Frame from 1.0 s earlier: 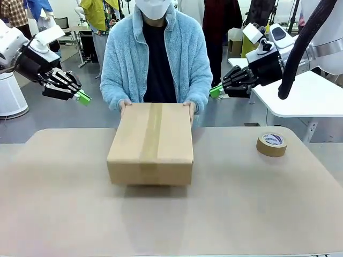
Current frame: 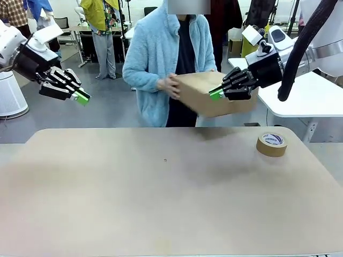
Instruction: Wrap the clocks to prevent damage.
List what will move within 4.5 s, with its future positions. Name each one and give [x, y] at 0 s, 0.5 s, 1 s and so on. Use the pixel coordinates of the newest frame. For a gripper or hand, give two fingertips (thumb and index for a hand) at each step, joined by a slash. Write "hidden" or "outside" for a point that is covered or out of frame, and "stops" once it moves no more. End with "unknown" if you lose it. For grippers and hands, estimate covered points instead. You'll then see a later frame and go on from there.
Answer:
taped cardboard box: [215, 94] [245, 88] [274, 83] [295, 81] [301, 84] stops
hand on the left: [176, 76]/[179, 84] outside outside outside outside [294, 90]/[303, 95] outside outside outside outside
robot's left gripper: [79, 105]/[91, 94] [80, 106]/[90, 96] [75, 108]/[90, 95] [74, 108]/[89, 95] [70, 96]/[79, 84] [59, 96]/[62, 85] [56, 95]/[59, 83] stops
robot's right gripper: [211, 91]/[214, 104] [210, 97]/[213, 109] [213, 94]/[216, 110] [214, 95]/[217, 111] [242, 80]/[237, 91] [256, 80]/[251, 89] [256, 85]/[256, 96] stops

